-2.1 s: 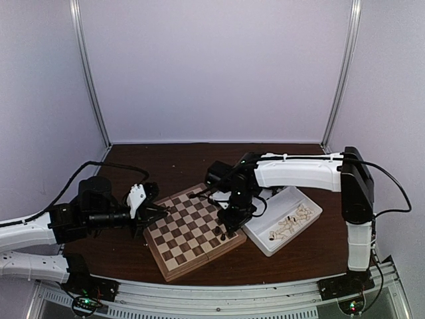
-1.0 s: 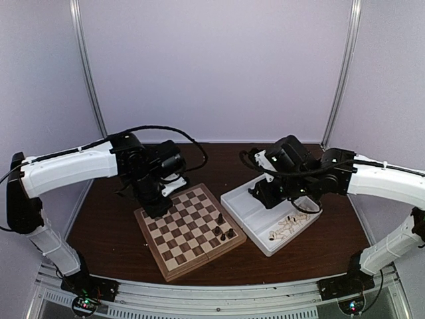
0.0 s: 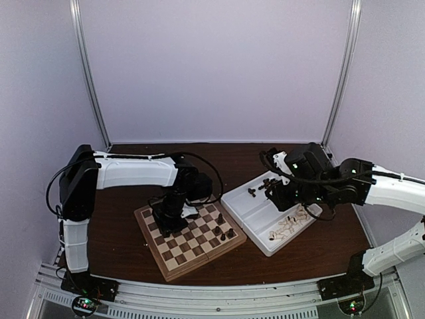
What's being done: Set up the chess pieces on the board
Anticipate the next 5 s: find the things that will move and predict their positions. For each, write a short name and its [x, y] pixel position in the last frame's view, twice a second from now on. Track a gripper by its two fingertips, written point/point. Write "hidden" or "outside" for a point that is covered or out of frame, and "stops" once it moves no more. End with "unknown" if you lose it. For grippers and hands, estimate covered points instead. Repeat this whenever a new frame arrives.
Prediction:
small dark chess pawn: [166, 235] [166, 237] [166, 237] [166, 237] [166, 237] [166, 237] [166, 237] [166, 237] hidden [209, 221] [212, 222]
robot's left gripper: [163, 235]/[164, 237] [162, 237]/[164, 241] [159, 222]/[174, 242] [131, 199]/[155, 214] [132, 219]/[157, 227] [157, 227]/[169, 231] [161, 232]/[169, 235] [166, 234]/[168, 235] [188, 222]/[190, 222] [209, 220]/[211, 220] [213, 220]/[215, 220]
robot's right gripper: [266, 193]/[273, 190] [266, 194]/[273, 191] [266, 194]/[273, 191] [264, 192]/[271, 189] [266, 198]/[273, 195] [282, 201]/[291, 197] [293, 204]/[302, 200] stops

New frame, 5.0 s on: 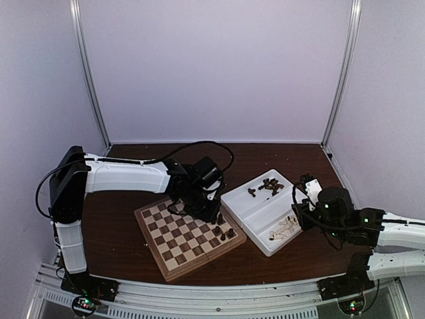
robot's left gripper: [213, 220]/[215, 220] [213, 221]/[215, 221] [212, 222]/[214, 223] [210, 221]/[216, 223] [208, 216]/[215, 218] [193, 187]/[202, 190] [164, 194]/[174, 198] [154, 197]/[166, 201] [152, 202]/[165, 206] [153, 200]/[166, 205] [161, 198]/[174, 203]
robot's right gripper: [293, 206]/[303, 202] [292, 206]/[303, 201] [292, 206]/[303, 202] [292, 206]/[302, 202] [291, 207]/[302, 202] [283, 186]/[293, 182] [257, 183]/[265, 181] [251, 198]/[257, 196] [252, 197]/[258, 195] [252, 195]/[255, 194] [254, 188]/[256, 187]

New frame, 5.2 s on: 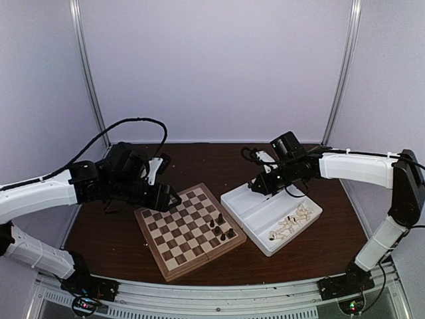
dark brown chess piece: [250, 185] [229, 191] [209, 190] [196, 182] [191, 182] [189, 181] [188, 180] [187, 180] [177, 187] [163, 205] [161, 216]
small dark chess pawn: [252, 187] [232, 193] [212, 193] [198, 185] [194, 185] [192, 184] [191, 184] [191, 183] [222, 181] [254, 186] [270, 197]
robot's left gripper: [167, 198]/[181, 202] [183, 196]/[193, 200] [182, 183]/[186, 196] [184, 177]/[187, 191] [184, 176]/[186, 191] [186, 179]/[187, 191] [186, 181]/[187, 191] [186, 184]/[186, 187] [176, 190]/[177, 191] [155, 210]/[156, 211] [154, 222]/[156, 223]
robot's right gripper: [252, 190]/[254, 189] [238, 195]/[240, 194] [213, 197]/[215, 197] [198, 190]/[200, 190] [194, 192]/[195, 191] [193, 191]/[194, 190] [192, 191]/[194, 190] [192, 191]/[194, 191] [217, 192]/[218, 191] [260, 192]/[262, 191] [272, 206]/[274, 205]

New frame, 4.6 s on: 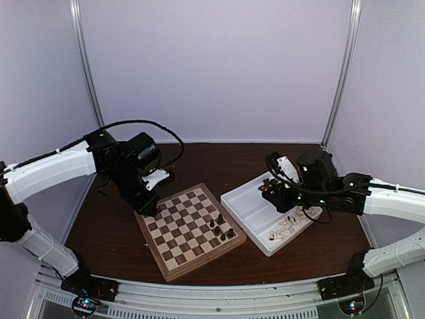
dark brown chess piece: [159, 210] [162, 218] [163, 226] [164, 228] stops
small dark chess pawn: [262, 188] [273, 200] [280, 204] [281, 203] stops
robot's left gripper: [153, 214]/[155, 215] [155, 224]/[156, 226] [159, 229]/[161, 231] [159, 231]/[161, 233] [160, 232]/[162, 235] [160, 227]/[167, 235] [149, 214]/[164, 226] [133, 212]/[157, 217] [152, 222]/[167, 225] [159, 226]/[169, 229] [164, 229]/[168, 230]
robot's right gripper: [263, 195]/[265, 194] [275, 210]/[277, 209] [282, 210]/[284, 209] [284, 207]/[286, 206] stops

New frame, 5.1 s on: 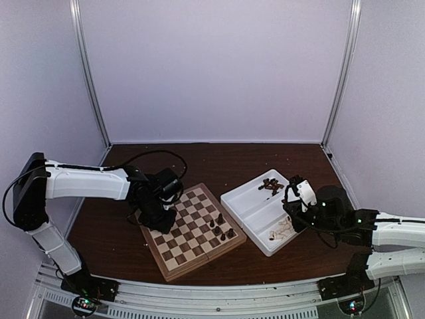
dark brown chess piece: [166, 230] [183, 224] [200, 217] [206, 216] [206, 217] [207, 217] [207, 217] [207, 217] [207, 217] hidden hidden
small dark chess pawn: [284, 201] [284, 201] [284, 201] [284, 201] [284, 201] [284, 201] [281, 202] [255, 206] [215, 218] [189, 223] hidden
robot's left gripper: [165, 229]/[167, 230] [182, 213]/[184, 214] [203, 212]/[205, 212] [208, 215]/[210, 216] [208, 216]/[210, 217] [206, 214]/[210, 216] [205, 208]/[212, 210] [179, 195]/[190, 201] [161, 202]/[176, 205] [174, 215]/[183, 205] [182, 217]/[188, 208]
robot's right gripper: [284, 206]/[286, 205] [284, 206]/[286, 205] [284, 206]/[286, 205] [284, 206]/[286, 205] [284, 206]/[286, 205] [284, 207]/[286, 205] [284, 207]/[286, 206] [256, 211]/[257, 209] [216, 225]/[218, 223] [190, 227]/[192, 225] [184, 219]/[186, 217]

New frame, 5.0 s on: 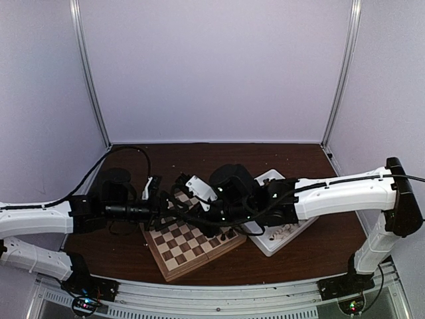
small dark chess pawn: hidden hidden [183, 210] [185, 197] [189, 189] [190, 187] hidden hidden hidden hidden hidden
robot's left gripper: [182, 217]/[188, 208] [185, 211]/[186, 209] [183, 206]/[184, 203] [190, 189]/[190, 185] [192, 184]/[191, 180] [191, 186]/[190, 176] [134, 192]/[140, 177] [100, 199]/[115, 192] [103, 203]/[120, 199] [108, 206]/[126, 203] [110, 207]/[128, 205]
robot's right gripper: [184, 219]/[186, 217] [185, 218]/[187, 215] [182, 219]/[190, 210] [182, 203]/[194, 194] [187, 188]/[196, 183] [190, 187]/[192, 186] [187, 201]/[189, 199] [194, 227]/[196, 225] [196, 220]/[198, 218] [204, 209]/[206, 207] [203, 210]/[206, 208]

